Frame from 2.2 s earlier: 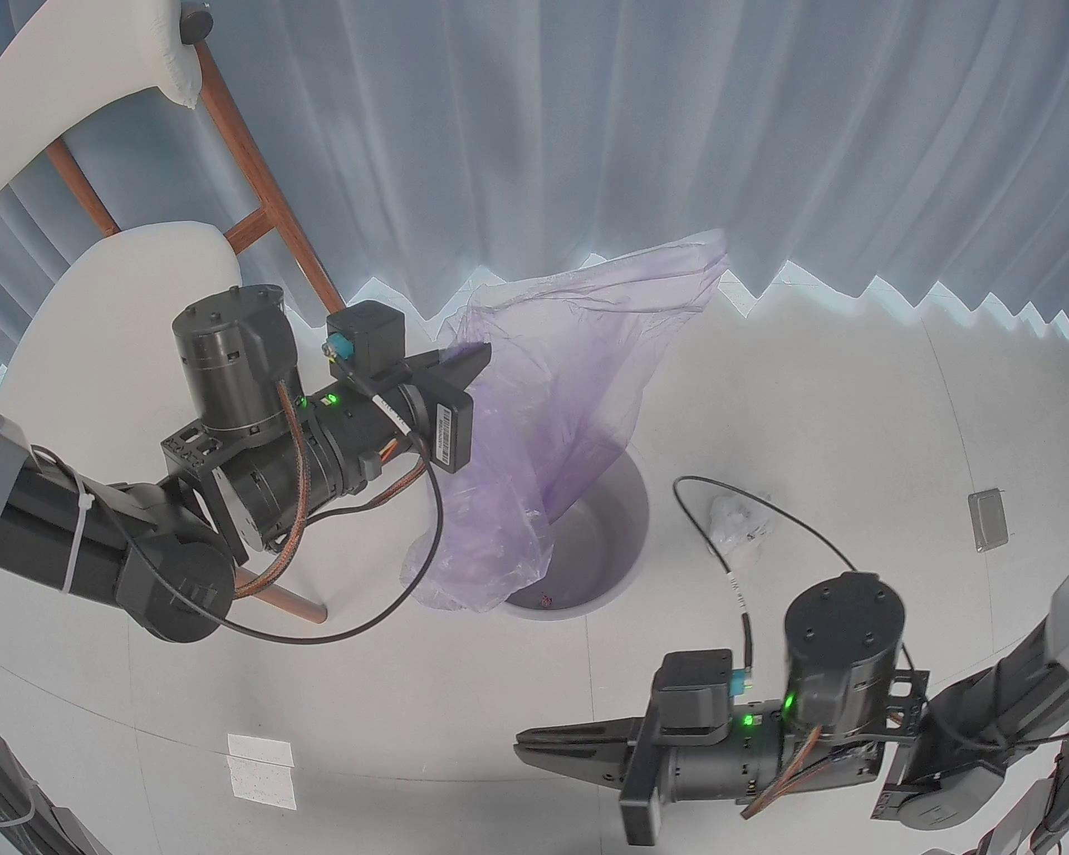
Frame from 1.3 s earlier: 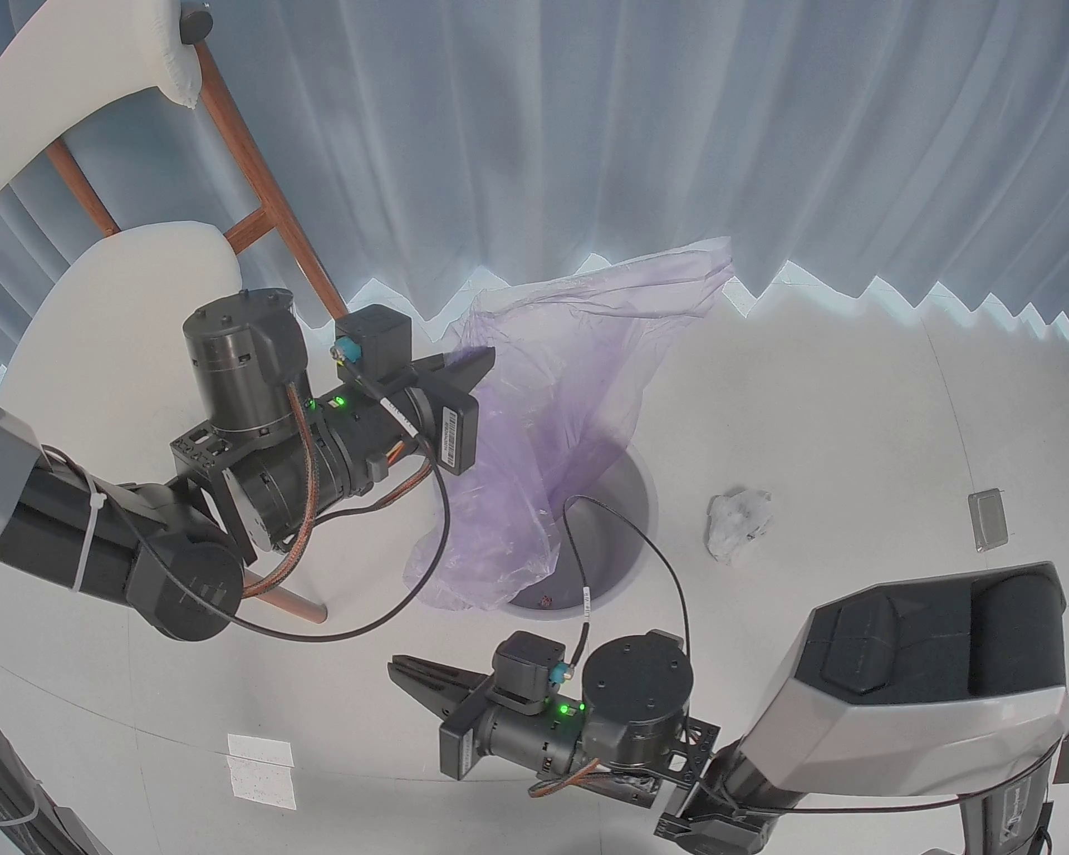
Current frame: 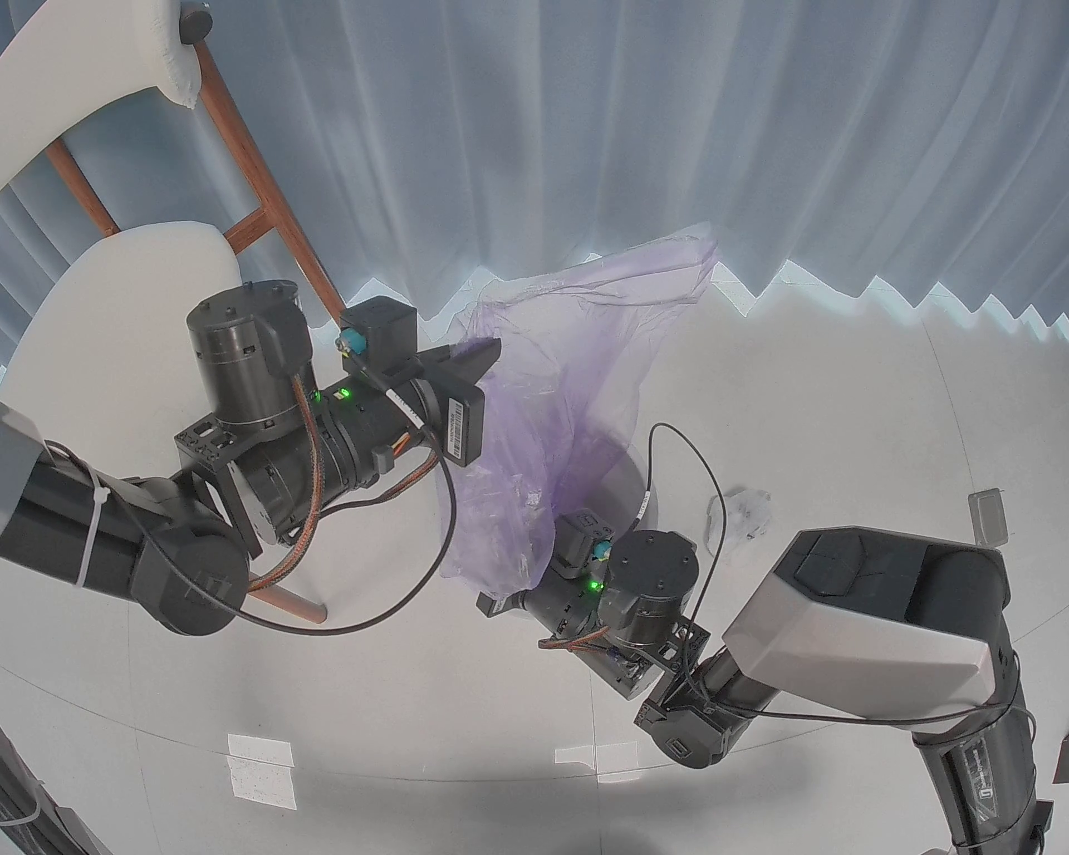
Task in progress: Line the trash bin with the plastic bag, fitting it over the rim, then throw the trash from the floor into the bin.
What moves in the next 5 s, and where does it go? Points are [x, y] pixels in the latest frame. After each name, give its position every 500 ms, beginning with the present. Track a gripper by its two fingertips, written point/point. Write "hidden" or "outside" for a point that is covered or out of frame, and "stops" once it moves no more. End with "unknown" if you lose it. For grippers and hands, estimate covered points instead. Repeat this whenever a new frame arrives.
purple plastic bag: [560, 402] [562, 412] [564, 422] [565, 433] [563, 445] [556, 455] [557, 464] [572, 470] [585, 475] stops
robot's left gripper: [488, 345]/[495, 348] [499, 359]/[505, 362] [509, 382]/[515, 385] [511, 399]/[516, 403] [512, 412]/[517, 415] [498, 447]/[504, 450] [503, 471]/[508, 475] [524, 489]/[530, 494] stops
robot's right gripper: [471, 520]/[476, 519] [519, 500]/[523, 498] [522, 517]/[527, 516] [480, 596]/[484, 594] [484, 682]/[489, 679] [639, 674]/[644, 671] [689, 523]/[693, 521] [661, 419]/[665, 416] [661, 389]/[664, 387] [654, 373]/[658, 370] [636, 404]/[639, 401]

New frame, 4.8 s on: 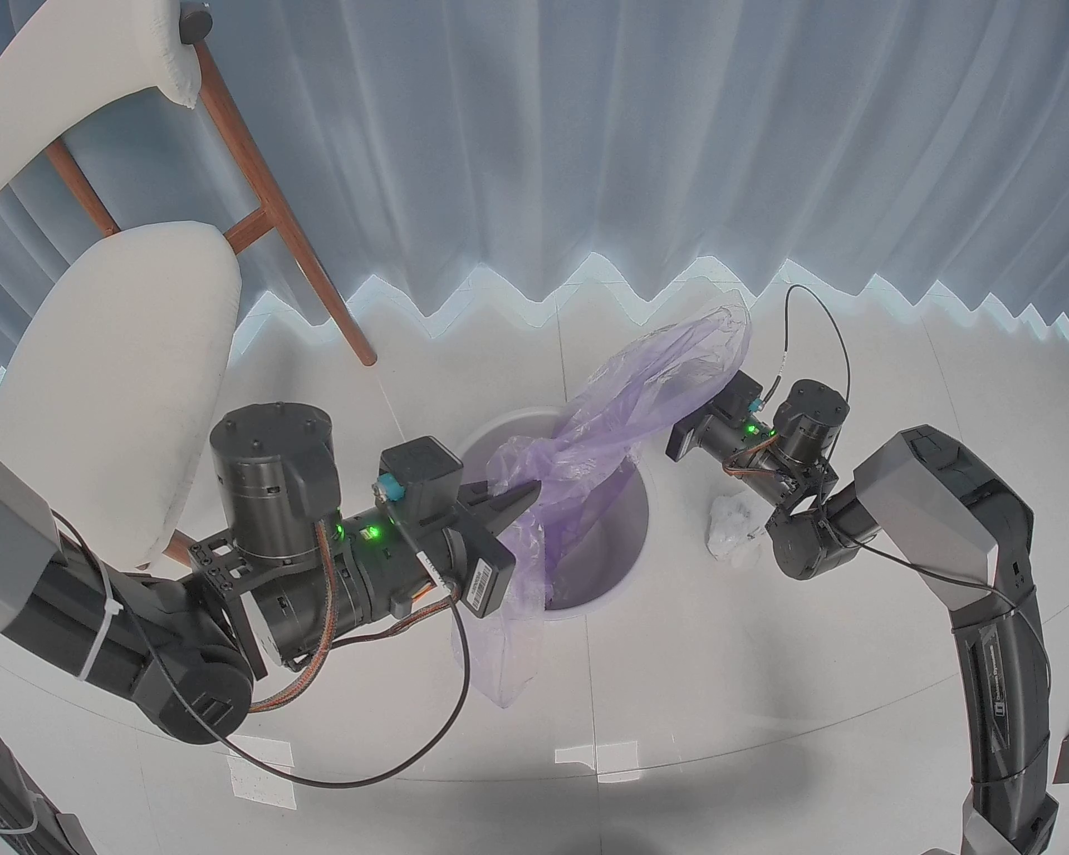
purple plastic bag: [583, 473] [578, 476] [577, 472] [598, 474] [622, 484] [613, 491] [595, 508] [579, 519] [580, 510] stops
robot's left gripper: [528, 483]/[534, 488] [524, 479]/[530, 484] [519, 478]/[524, 483] [555, 499]/[561, 505] [574, 517]/[579, 522] [559, 504]/[565, 509] [537, 486]/[542, 491] [519, 469]/[525, 474] [512, 464]/[517, 468] [504, 483]/[510, 487] [503, 499]/[508, 503]
robot's right gripper: [644, 379]/[647, 376] [608, 440]/[611, 436] [644, 454]/[648, 450] [673, 417]/[676, 414] [656, 370]/[660, 367] [620, 373]/[623, 369] [597, 423]/[601, 420] [566, 460]/[569, 456] [621, 426]/[625, 422] [717, 399]/[720, 396] [766, 458]/[769, 457]

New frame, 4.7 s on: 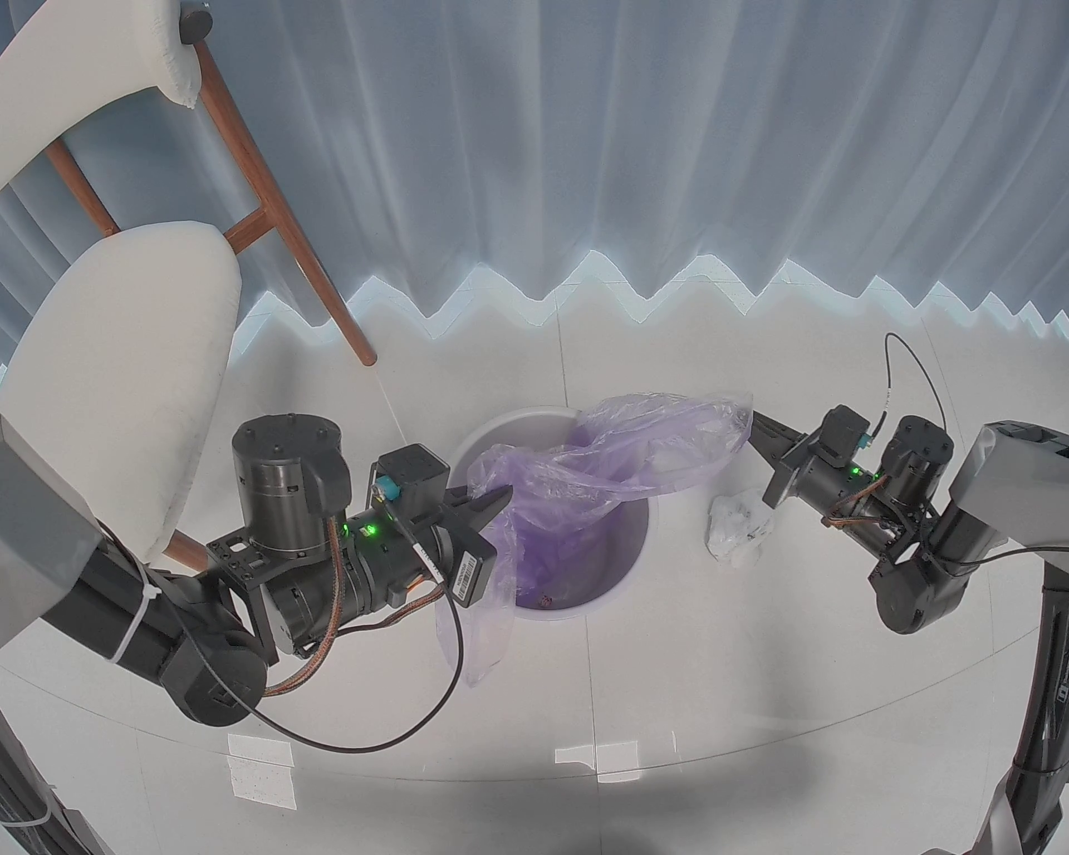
purple plastic bag: [580, 506] [579, 507] [578, 509] [578, 510] [578, 510] [578, 511] [577, 509] [575, 507] [592, 502] [604, 506] [605, 513]
robot's left gripper: [501, 488]/[506, 492] [503, 506]/[508, 510] [493, 499]/[498, 503] [492, 499]/[498, 503] [492, 498]/[497, 502] [488, 504]/[494, 508] [488, 504]/[494, 508] [494, 508]/[499, 512] [552, 543]/[557, 548] [618, 600]/[623, 605] [632, 615]/[636, 620]
robot's right gripper: [735, 424]/[738, 422] [781, 497]/[783, 496] [747, 616]/[770, 589] [702, 558]/[743, 567] [673, 476]/[726, 513] [660, 465]/[715, 504] [651, 488]/[696, 515] [650, 455]/[653, 456] [651, 431]/[655, 430] [671, 441]/[674, 440] [677, 447]/[679, 445]

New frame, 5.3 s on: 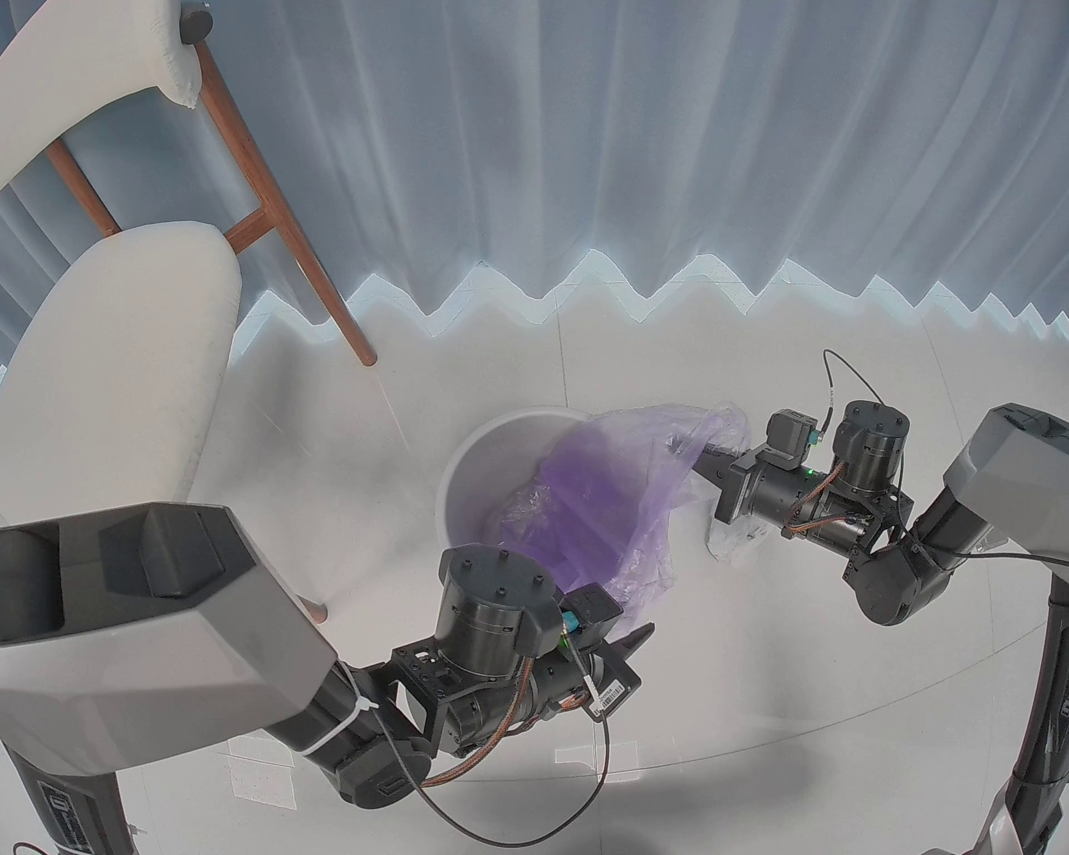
purple plastic bag: [606, 516] [605, 516] [585, 518] [579, 517] [573, 516] [571, 516] [570, 518] [566, 516] [565, 509] [550, 475] [540, 455]
robot's left gripper: [630, 610]/[646, 626] [601, 564]/[684, 641] [501, 514]/[593, 584] [450, 467]/[544, 523] [438, 460]/[531, 513] [417, 454]/[510, 503] [392, 458]/[482, 503] [407, 495]/[483, 539] [448, 489]/[453, 491] [440, 410]/[445, 411] [432, 384]/[437, 385]
robot's right gripper: [673, 453]/[676, 452] [673, 461]/[676, 460] [673, 462]/[675, 460] [674, 460]/[676, 458] [676, 463]/[678, 461] [676, 461]/[678, 459] [677, 458]/[680, 457] [677, 447]/[680, 445] [677, 450]/[680, 449] [663, 387]/[666, 388] [669, 374]/[672, 375]

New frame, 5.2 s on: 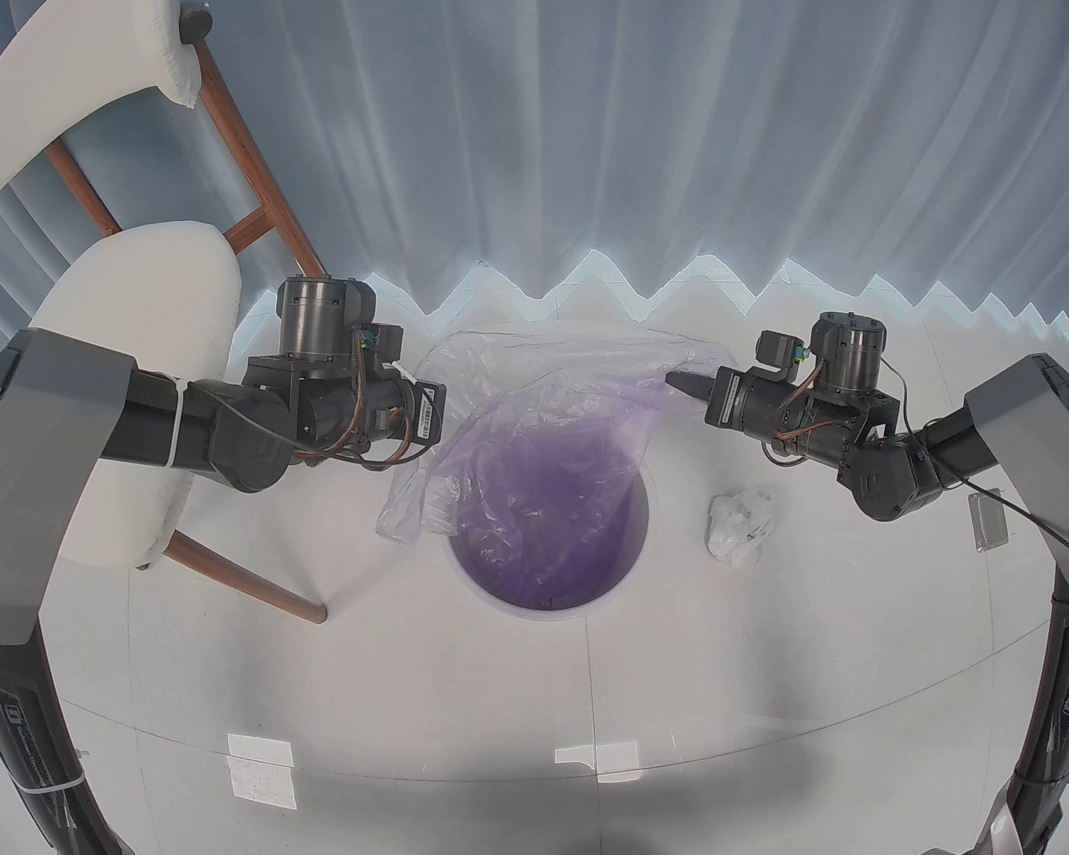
purple plastic bag: [541, 456] [536, 489] [541, 523] [541, 536] stops
robot's left gripper: [428, 396]/[433, 397] [432, 413]/[436, 414] [414, 482]/[418, 483] [405, 496]/[408, 497] [398, 474]/[402, 475] [409, 502]/[413, 503] [407, 504]/[411, 505] [420, 505]/[424, 506] [373, 476]/[451, 491] [340, 437]/[424, 449] [398, 442]/[486, 471]
robot's right gripper: [669, 385]/[672, 385] [675, 407]/[678, 408] [682, 449]/[685, 449] [683, 479]/[686, 479] [681, 464]/[684, 464] [675, 485]/[678, 484] [673, 492]/[676, 491] [670, 484]/[673, 484] [655, 491]/[695, 486] [667, 465]/[711, 477] [687, 459]/[729, 475]

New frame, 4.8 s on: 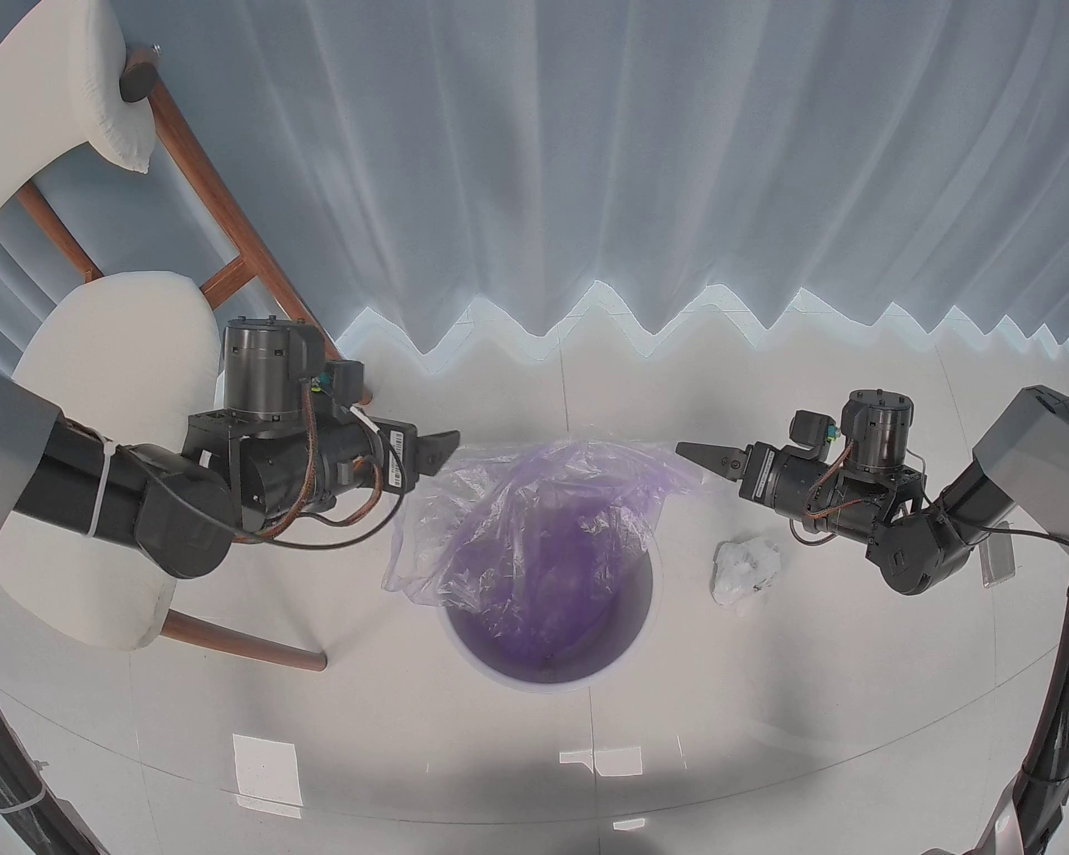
purple plastic bag: [541, 543] [545, 542] [546, 540] [546, 538] [539, 527] [543, 529] [540, 529] [538, 529] [539, 558] [543, 577] [547, 582]
robot's left gripper: [366, 424]/[454, 440] [417, 470]/[498, 517] [463, 512]/[478, 521] [478, 547]/[482, 550] [469, 588]/[473, 591] [478, 619]/[482, 623] [483, 638]/[486, 643] [484, 647]/[487, 652] [454, 698]/[457, 702] [453, 737]/[456, 742] [466, 735]/[469, 739]
robot's right gripper: [681, 456]/[723, 472] [695, 476]/[737, 490] [712, 471]/[752, 483] [717, 474]/[754, 517] [682, 458]/[723, 518] [627, 478]/[677, 532] [597, 481]/[649, 530] [616, 526]/[619, 529] [663, 604]/[666, 606] [683, 668]/[687, 669] [666, 635]/[720, 652]

